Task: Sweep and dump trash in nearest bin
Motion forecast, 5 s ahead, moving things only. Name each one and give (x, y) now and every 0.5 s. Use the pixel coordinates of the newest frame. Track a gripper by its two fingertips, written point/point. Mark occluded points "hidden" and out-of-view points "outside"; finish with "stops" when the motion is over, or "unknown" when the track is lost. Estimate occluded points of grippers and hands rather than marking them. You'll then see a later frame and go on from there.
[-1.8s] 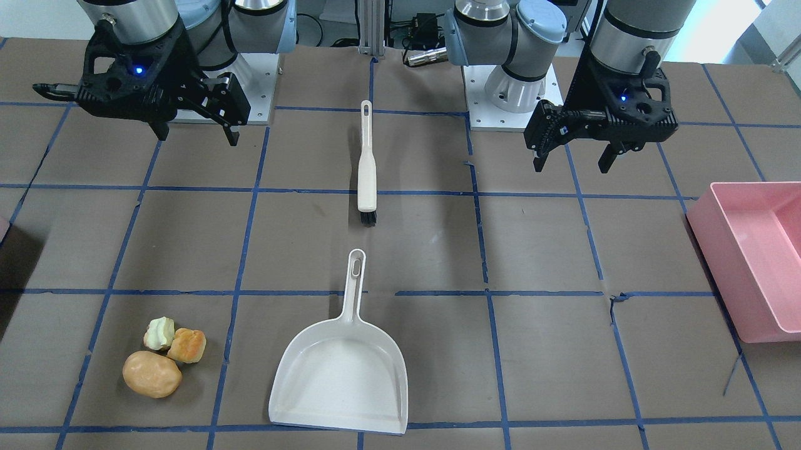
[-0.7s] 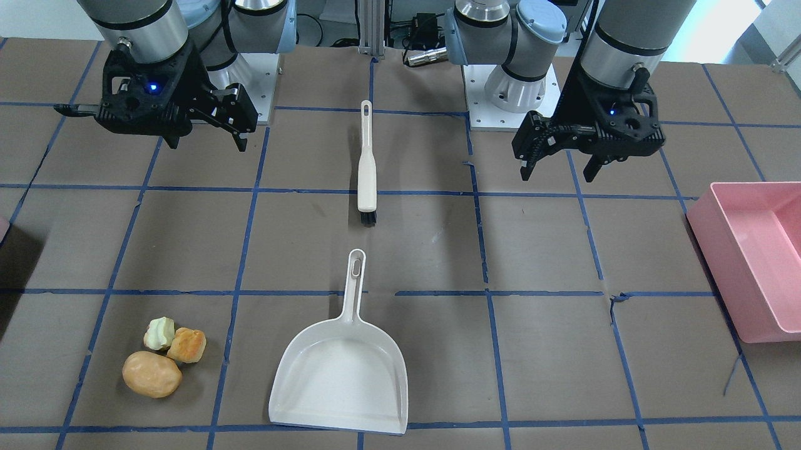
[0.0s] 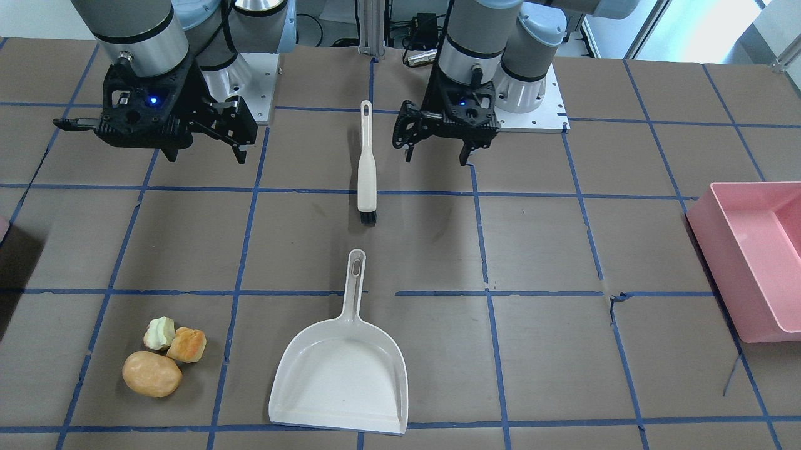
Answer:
robot's left gripper: (461, 163)/(411, 159) (408, 155)/(363, 151) (396, 145)/(353, 142) (394, 145)/(353, 143) (382, 149)/(342, 148) (376, 140)/(337, 137) (380, 134)/(342, 130) (383, 133)/(346, 131) (380, 134)/(345, 131) (370, 136)/(355, 134) (367, 132)/(355, 131)
robot's right gripper: (242, 158)/(179, 157) (243, 158)/(180, 156) (244, 156)/(181, 155) (244, 157)/(181, 156) (246, 156)/(184, 156) (252, 155)/(189, 157) stops

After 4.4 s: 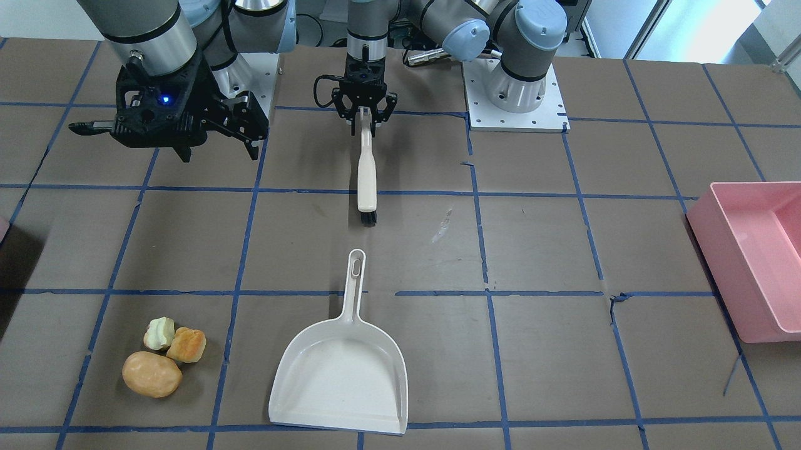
white hand brush with black bristles: (367, 165) (371, 163) (375, 162) (379, 160) (457, 211) (497, 236) (521, 249) (519, 250) (516, 251) (509, 251) (422, 280)
white dustpan: (340, 357) (340, 357) (340, 357) (340, 357) (340, 357) (340, 357) (341, 358) (350, 358) (339, 361) (292, 366) (197, 353)
robot's left gripper: (374, 135)/(352, 134) (367, 133)/(355, 132) (368, 124)/(356, 122) (386, 120)/(373, 119) (459, 167)/(445, 166) (517, 193)/(502, 192) (519, 193)/(505, 192) (518, 193)/(504, 193) (518, 194)/(504, 193) (510, 194)/(496, 193) (455, 207)/(441, 205)
robot's right gripper: (254, 155)/(192, 157) (257, 155)/(196, 158) (258, 162)/(197, 165) (278, 220)/(223, 224) (329, 256)/(279, 259) (363, 273)/(315, 275) (377, 280)/(331, 281) (371, 283)/(339, 284) (362, 285)/(345, 286) (296, 279)/(277, 282) (140, 246)/(118, 255)

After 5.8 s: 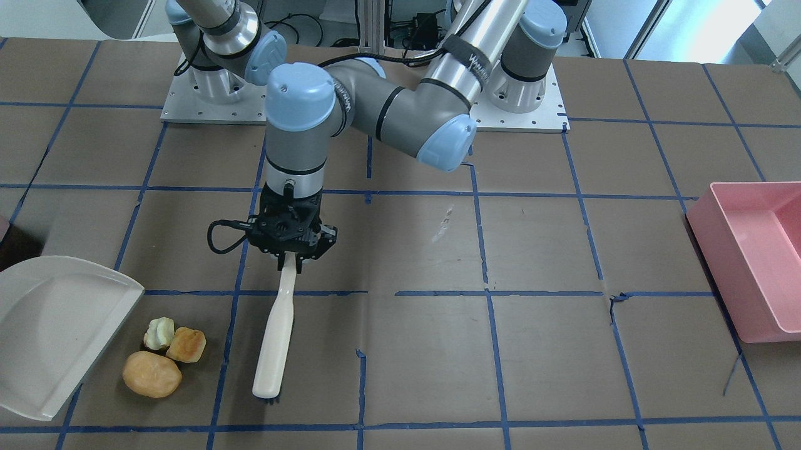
white hand brush with black bristles: (277, 329) (242, 348) (206, 350) (170, 339) (133, 329) (168, 335) (227, 347) (290, 344) (374, 287) (394, 236) (397, 187)
white dustpan: (41, 330) (36, 334) (43, 339) (59, 346) (75, 353) (80, 355) (81, 356) (71, 343) (14, 281) hidden hidden
brown potato: (151, 374) (151, 374) (139, 371) (116, 365) (94, 360) (91, 361) (95, 363) (83, 350) (15, 281) hidden hidden
orange bread chunk: (188, 345) (188, 345) (173, 340) (148, 331) (124, 322) (120, 321) (124, 323) (126, 324) hidden hidden hidden
pale yellow-green scrap: (159, 333) (159, 333) (147, 329) (125, 323) (104, 318) (100, 317) (102, 317) (104, 318) hidden hidden hidden
robot's left gripper: (298, 269)/(283, 267) (258, 291)/(243, 290) (236, 299)/(221, 297) (207, 285)/(193, 283) (166, 272)/(152, 270) (133, 256)/(117, 253) (192, 268)/(176, 265) (323, 283)/(307, 281) (395, 230)/(380, 228) (422, 172)/(408, 171) (413, 129)/(400, 128)

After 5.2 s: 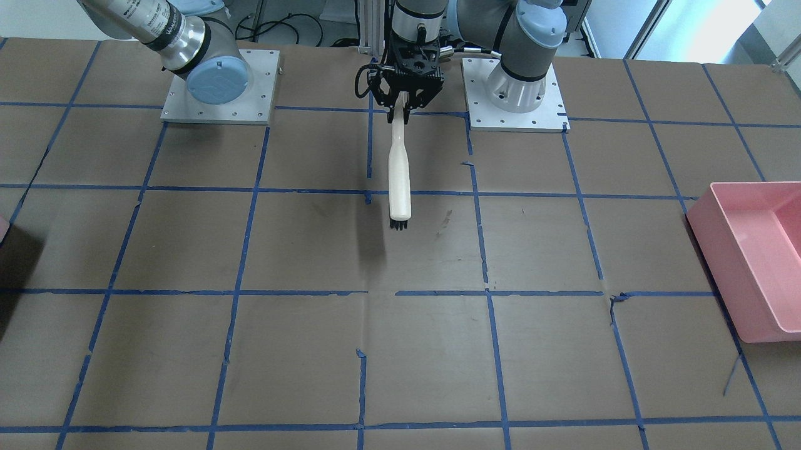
white hand brush with black bristles: (398, 164) (396, 171) (382, 178) (370, 183) (372, 182) (373, 179) (372, 173) (371, 168) stops
white dustpan: hidden hidden hidden hidden hidden hidden hidden (67, 309) (124, 335) (181, 360) (234, 367)
robot's left gripper: (403, 123)/(390, 122) (397, 132)/(385, 131) (391, 141)/(380, 139) (375, 148)/(363, 145) (376, 148)/(364, 146) (384, 145)/(372, 143) (379, 135)/(368, 134) (377, 133)/(365, 132) stops
robot's right gripper: outside outside outside outside outside outside outside (20, 219)/outside (109, 253)/(86, 261) (190, 267)/(168, 270) (245, 276)/(223, 276)

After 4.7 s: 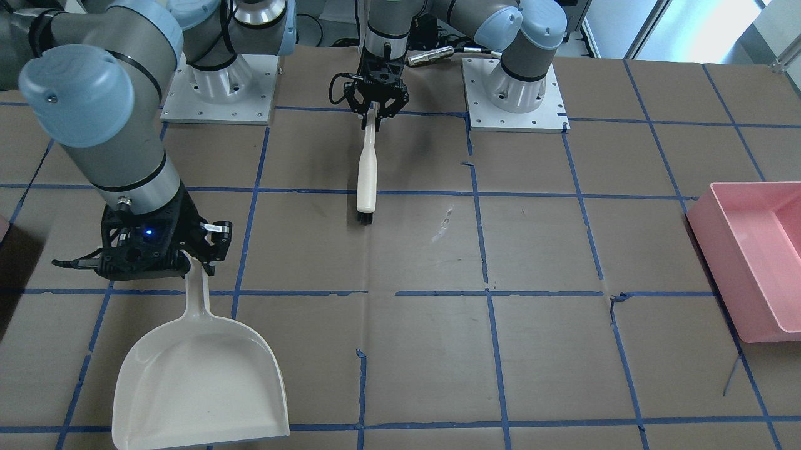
white dustpan: (200, 369) (251, 367) (301, 365) (336, 362) (352, 359) (366, 356) stops
robot's left gripper: (375, 130)/(364, 128) (376, 131)/(365, 129) (379, 133)/(368, 131) (379, 133)/(368, 131) (379, 132)/(368, 131) (379, 135)/(368, 133) (382, 135)/(361, 132) (388, 130)/(349, 123) (392, 117)/(350, 107) (425, 96)/(380, 85) (479, 92)/(429, 80)
robot's right gripper: (212, 271)/(190, 272) (253, 276)/(232, 276) (298, 265)/(276, 267) (353, 269)/(333, 271) (363, 274)/(344, 275) (373, 274)/(355, 276) (373, 278)/(355, 279) (373, 279)/(356, 280) (373, 280)/(355, 281) (384, 281)/(343, 283) (373, 277)/(320, 280)

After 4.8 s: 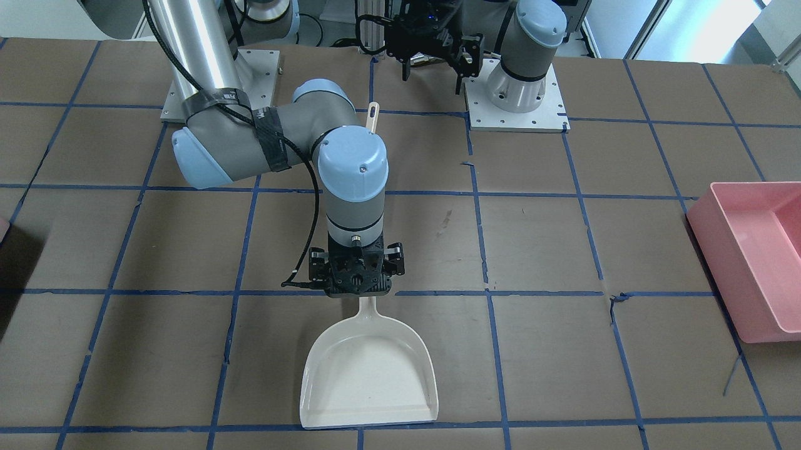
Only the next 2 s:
robot's left gripper: (456, 92)/(408, 80) (520, 101)/(467, 90) (591, 121)/(534, 112) (642, 143)/(579, 135) (650, 142)/(586, 134)
robot's right gripper: (383, 281)/(333, 284) (341, 249)/(282, 250) (279, 172)/(214, 172) (235, 137)/(170, 136) (231, 137)/(166, 136)

